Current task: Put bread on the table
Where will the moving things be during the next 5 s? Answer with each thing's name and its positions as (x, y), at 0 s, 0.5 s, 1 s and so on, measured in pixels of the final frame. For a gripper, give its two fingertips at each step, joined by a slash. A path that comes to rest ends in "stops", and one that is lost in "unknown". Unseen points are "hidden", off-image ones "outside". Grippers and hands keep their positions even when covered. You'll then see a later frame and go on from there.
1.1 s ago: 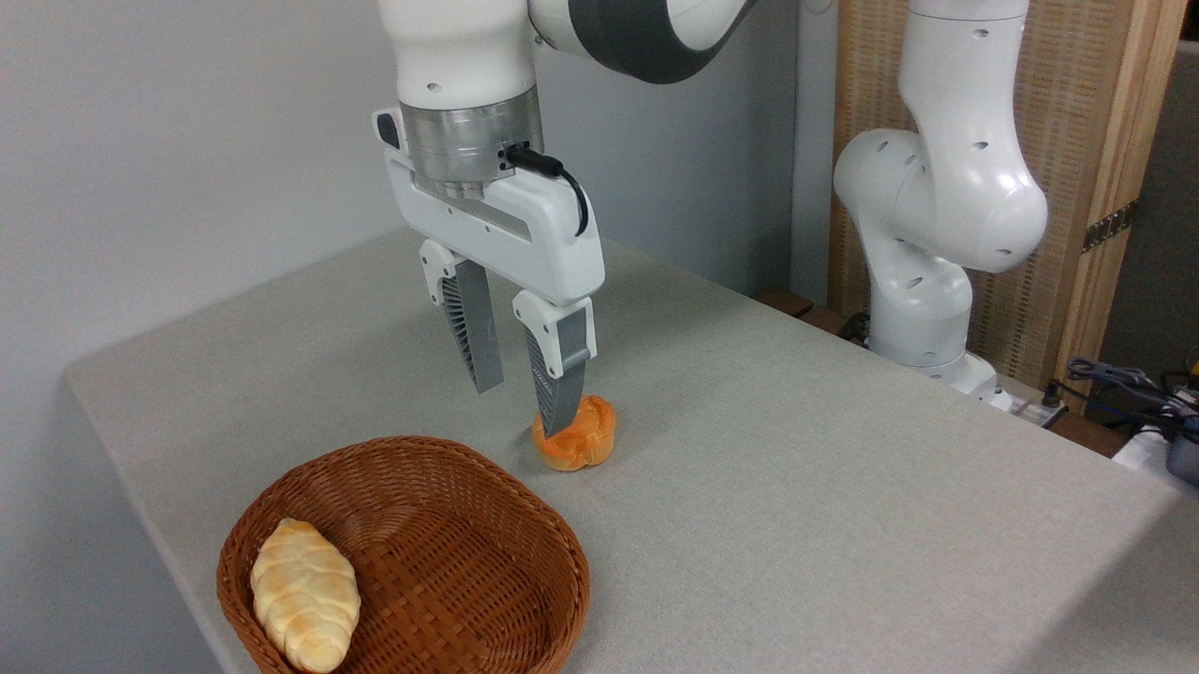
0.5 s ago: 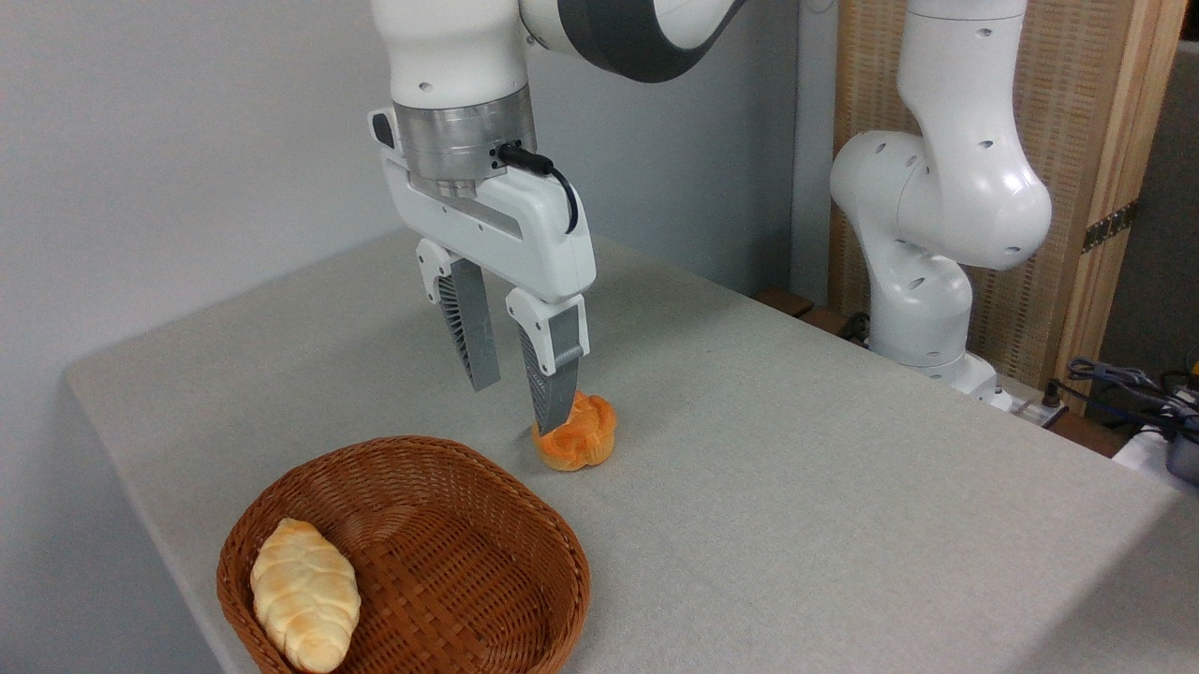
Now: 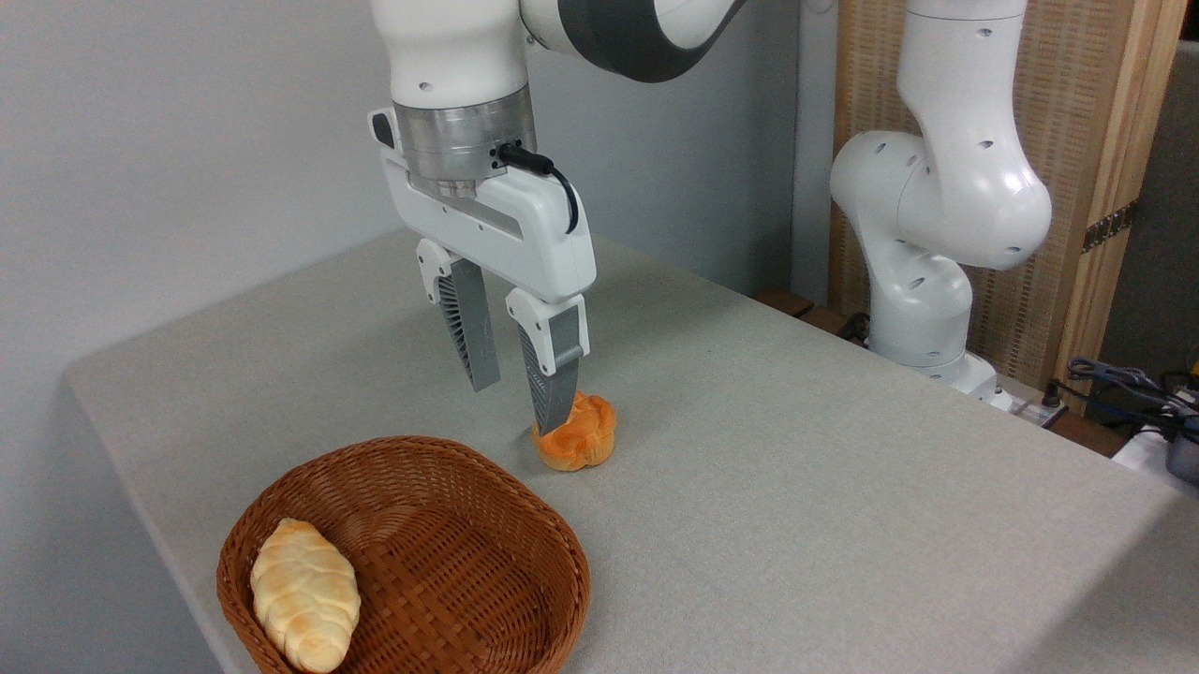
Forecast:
pale oblong bread: (305, 595) (305, 595) (305, 595) (305, 595) (305, 595) (305, 595) (305, 594) (305, 592) (305, 585) (333, 529) (470, 459)
robot gripper: (485, 388)/(551, 433) (402, 446)/(487, 484) (319, 504)/(424, 536) (265, 556)/(380, 583) (257, 580)/(370, 608) (251, 597)/(363, 624) (249, 600)/(360, 625) (254, 600)/(357, 623) (272, 582)/(347, 601) (302, 523)/(373, 542) (444, 449)/(504, 474)

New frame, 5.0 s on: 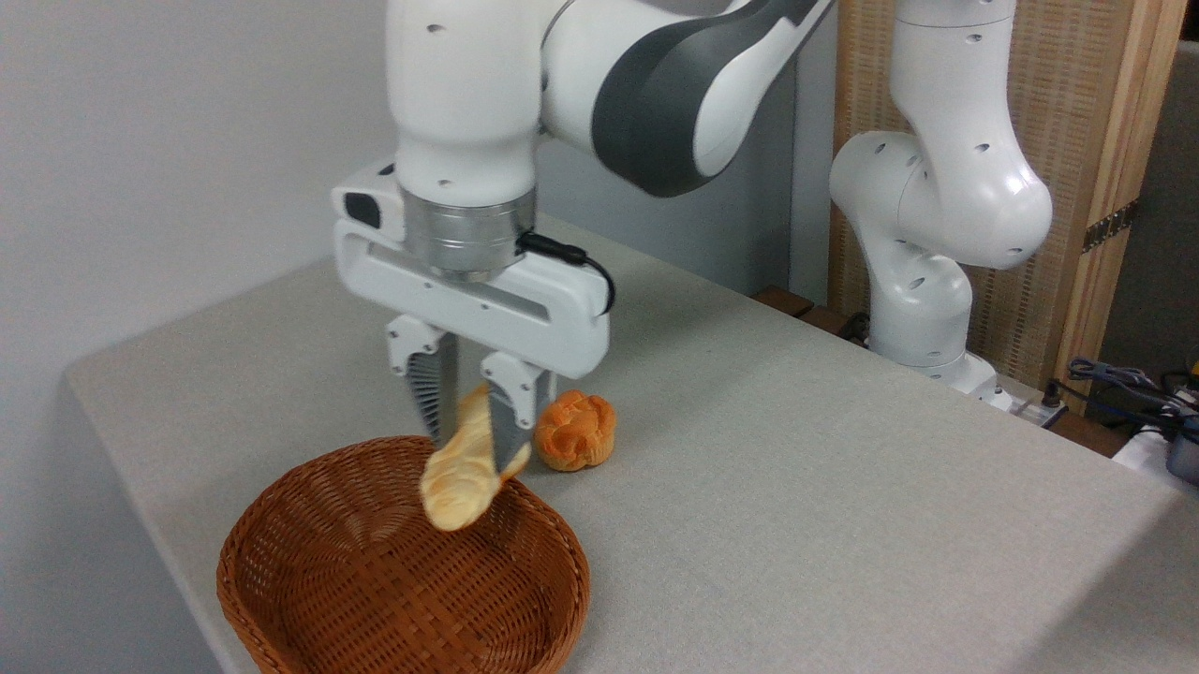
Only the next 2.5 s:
pale oblong bread: (470, 459) (581, 453) (620, 469) (628, 482) stops
robot gripper: (444, 449)/(504, 474) (556, 434)/(606, 464) (579, 424)/(638, 465) (552, 410)/(620, 457) (516, 395)/(585, 438) (480, 380)/(551, 419)

